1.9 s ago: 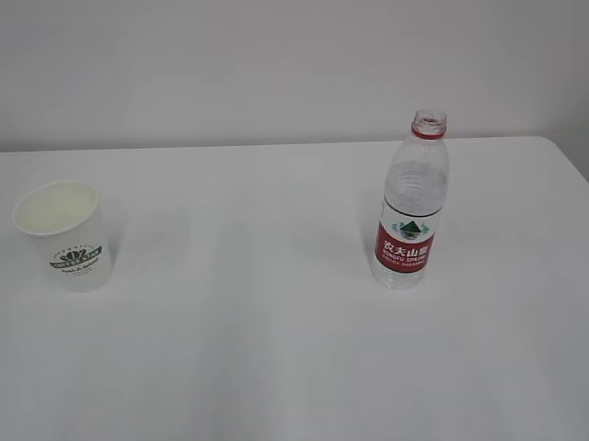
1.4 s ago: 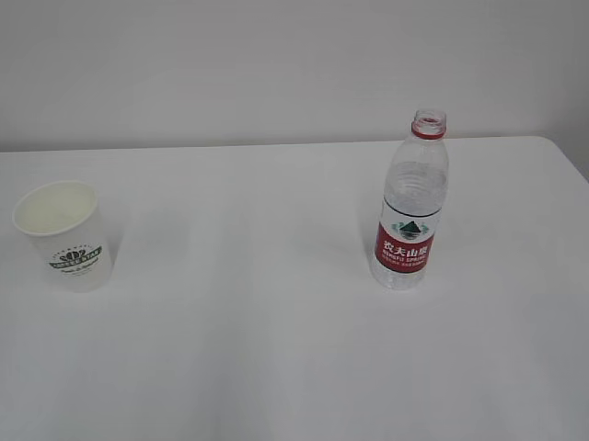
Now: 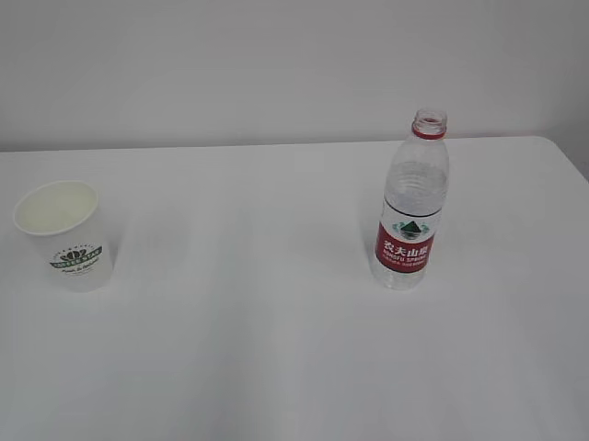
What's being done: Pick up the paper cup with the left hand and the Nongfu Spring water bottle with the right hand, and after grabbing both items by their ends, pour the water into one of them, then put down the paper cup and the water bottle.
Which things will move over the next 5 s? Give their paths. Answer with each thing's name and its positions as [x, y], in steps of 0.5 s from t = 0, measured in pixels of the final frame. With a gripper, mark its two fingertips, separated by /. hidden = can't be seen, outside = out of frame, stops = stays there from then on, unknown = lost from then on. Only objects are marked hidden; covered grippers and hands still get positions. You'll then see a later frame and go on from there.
robot's left gripper: outside outside outside outside outside outside outside outside outside outside/[40, 296] [0, 308]/[51, 315]
robot's right gripper: outside outside outside outside outside outside [567, 102]/outside [528, 172]/[582, 160] [530, 258]/[582, 245] [501, 295]/[549, 275] [474, 302]/[516, 277]

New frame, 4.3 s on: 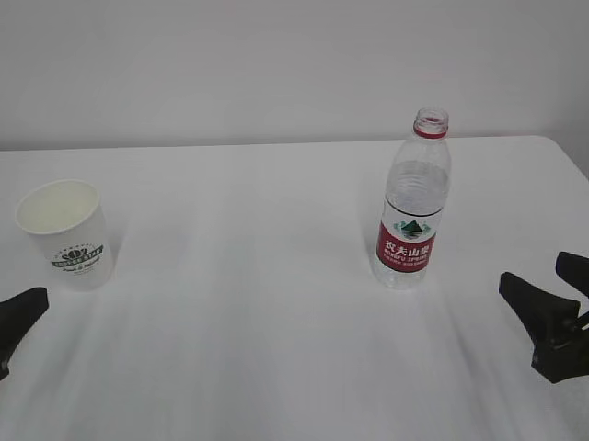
clear water bottle with red label: [411, 204] [411, 204] [411, 204] [411, 204] [411, 203] [411, 202] [411, 201] [405, 202] [399, 204] [397, 204] [400, 183]
robot's left gripper: outside/[35, 293] outside/[41, 300] [1, 318]/[51, 323] [0, 317]/[51, 322] [0, 317]/[51, 322] outside/[50, 322] [0, 317]/[50, 322] [0, 317]/[50, 322] [0, 317]/[49, 322] [0, 317]/[49, 322] [2, 310]/[51, 318]
robot's right gripper: [508, 283]/[557, 264] [488, 305]/[533, 285] [463, 294]/[507, 265] [446, 278]/[490, 251] [420, 256]/[461, 232] [405, 248]/[442, 224] [400, 243]/[437, 218] [381, 241]/[414, 216] [366, 247]/[396, 223] [368, 244]/[393, 224] [372, 207]/[399, 184]

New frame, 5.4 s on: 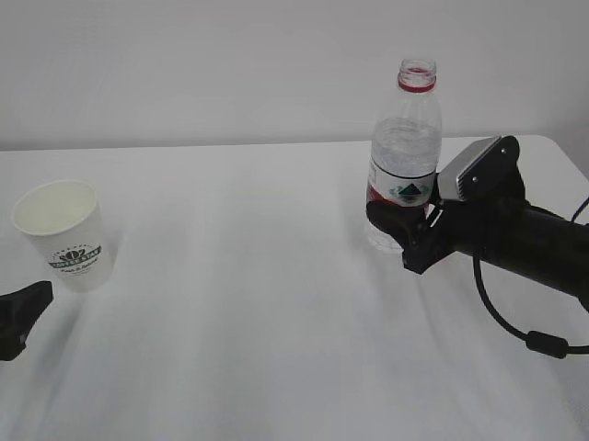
robot's left gripper: outside/[45, 291] [0, 292]/[57, 296] outside/[50, 302] [15, 305]/[59, 312] [23, 267]/[66, 276] [21, 263]/[70, 273] [39, 266]/[87, 276] [36, 245]/[85, 253] [42, 245]/[89, 254] [44, 264]/[91, 271] [54, 246]/[100, 254]

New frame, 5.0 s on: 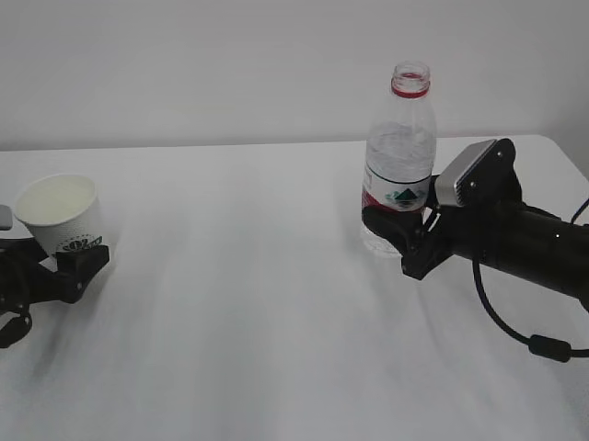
white paper cup: [65, 227] [70, 226] [75, 225] [97, 235] [121, 247] [137, 245] [196, 269] [238, 294] [253, 307] [260, 312] [274, 324]
clear water bottle with red label: [399, 164] [399, 164] [399, 164] [399, 164] [399, 164] [398, 165] [397, 167] [394, 169] [390, 170] [385, 176] [382, 167]
robot's left gripper: [56, 245]/[102, 253] [62, 236]/[107, 244] [70, 234]/[106, 241] [98, 243]/[129, 256] [124, 250]/[148, 272] [138, 244]/[158, 270] [203, 272]/[218, 307] [245, 297]/[257, 341] [257, 306]/[268, 353] [267, 314]/[278, 364] [282, 325]/[292, 378]
robot's right gripper: [368, 212]/[394, 187] [368, 213]/[394, 187] [368, 213]/[394, 187] [368, 213]/[394, 187] [368, 213]/[394, 187] [368, 213]/[393, 187] [367, 215]/[392, 189] [365, 218]/[389, 191] [361, 219]/[385, 191] [357, 229]/[378, 197] [355, 228]/[374, 191]

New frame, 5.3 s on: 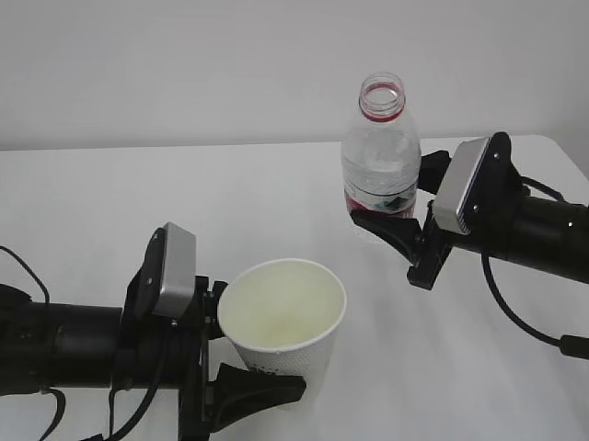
white paper cup: [283, 331] [301, 340] [305, 335] [306, 326] [307, 317] [307, 316] [308, 317] [308, 318] [308, 318] [309, 324] [310, 328]
clear water bottle with red label: [381, 163] [378, 165] [376, 170] [375, 175] [374, 181] [375, 180] [375, 177] [374, 166] [376, 151] [380, 137] [383, 128]
robot's left gripper: [286, 329]/[297, 383] [304, 343]/[315, 402] [311, 324]/[323, 382] [311, 323]/[323, 381] [308, 314]/[322, 371] [308, 312]/[322, 369] [308, 312]/[322, 369] [308, 313]/[322, 370] [308, 314]/[322, 371] [309, 316]/[322, 374] [311, 323]/[322, 383]
robot's right gripper: [357, 211]/[376, 171] [357, 212]/[375, 170] [358, 213]/[374, 168] [363, 205]/[378, 160] [367, 201]/[380, 156] [372, 195]/[385, 150] [371, 190]/[384, 145] [371, 176]/[384, 131] [373, 158]/[387, 110] [377, 136]/[392, 85] [378, 132]/[393, 81]

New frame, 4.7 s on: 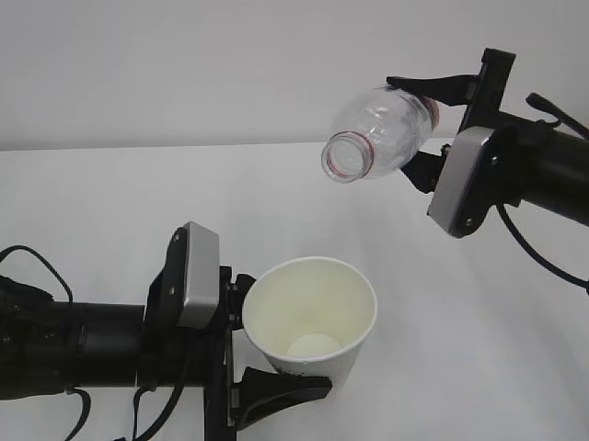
robot's left gripper: [311, 322]/[322, 381] [311, 324]/[322, 384] [312, 329]/[322, 391] [313, 332]/[322, 394] [311, 324]/[322, 384] [311, 324]/[322, 384] [309, 316]/[322, 374] [309, 316]/[322, 374] [309, 316]/[322, 374] [310, 318]/[322, 376] [310, 321]/[322, 380]

